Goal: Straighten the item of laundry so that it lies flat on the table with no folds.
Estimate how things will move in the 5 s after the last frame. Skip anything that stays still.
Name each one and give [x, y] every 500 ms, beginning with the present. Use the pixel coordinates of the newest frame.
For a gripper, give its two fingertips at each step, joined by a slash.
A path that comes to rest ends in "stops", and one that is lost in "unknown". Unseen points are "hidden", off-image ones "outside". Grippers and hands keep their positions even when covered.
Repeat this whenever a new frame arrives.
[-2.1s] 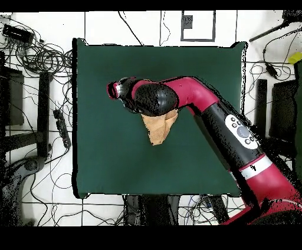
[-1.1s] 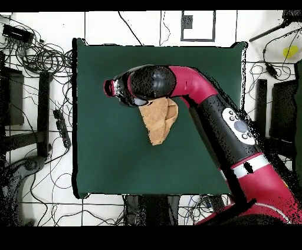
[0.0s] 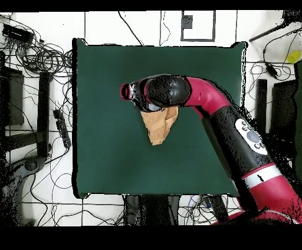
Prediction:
gripper: [129, 93]/[129, 93] [133, 97]/[133, 97] [128, 100]/[128, 100] [128, 100]/[128, 100] [130, 101]/[130, 101] [130, 101]/[130, 101] [131, 101]/[131, 101] [132, 99]/[132, 99] [132, 99]/[132, 99] stops

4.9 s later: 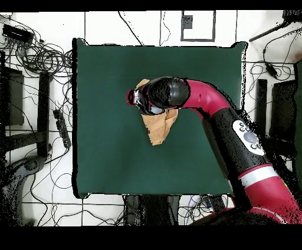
gripper: [134, 99]/[134, 99] [135, 100]/[135, 100] [135, 99]/[135, 99] [141, 98]/[141, 98] [150, 98]/[151, 98] [149, 97]/[158, 99] [142, 95]/[151, 96] [133, 94]/[142, 95] [150, 94]/[158, 96] [164, 97]/[170, 100] [161, 100]/[167, 104]

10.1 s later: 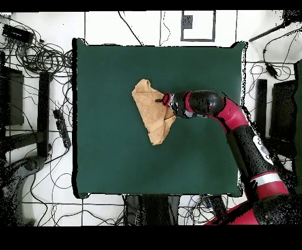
tan towel: [154, 110] [155, 110] [155, 110] [154, 110] [153, 111] [147, 110] [138, 111] [137, 113] [137, 114] [136, 117] [134, 118]
gripper: [157, 101]/[164, 104] [159, 102]/[163, 103] [160, 102]/[160, 102] [158, 103]/[158, 103] [147, 103]/[147, 103] [125, 100]/[125, 100] [116, 111]/[116, 111] [118, 111]/[118, 111] [117, 117]/[117, 117] [110, 123]/[110, 123] [102, 126]/[102, 126]

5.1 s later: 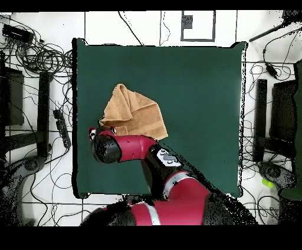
gripper: [101, 127]/[101, 127] [102, 124]/[102, 124] [109, 122]/[109, 122] [112, 122]/[112, 122] [115, 125]/[115, 125] [119, 124]/[119, 124] [123, 113]/[123, 113] [113, 112]/[113, 112] [109, 113]/[109, 113] [124, 123]/[124, 123] [122, 131]/[122, 131]

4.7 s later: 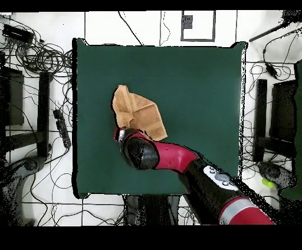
tan towel: [138, 118] [136, 121] [130, 127] [117, 137] [110, 145] [109, 148] [109, 150] [108, 155] stops
gripper: [126, 127]/[126, 127] [117, 132]/[117, 132] [102, 139]/[102, 139] [89, 150]/[89, 150] [85, 164]/[85, 164] [88, 168]/[88, 168] [87, 171]/[89, 171] [87, 174]/[96, 170] [90, 174]/[99, 170] [106, 166]/[114, 163] [116, 153]/[124, 151]

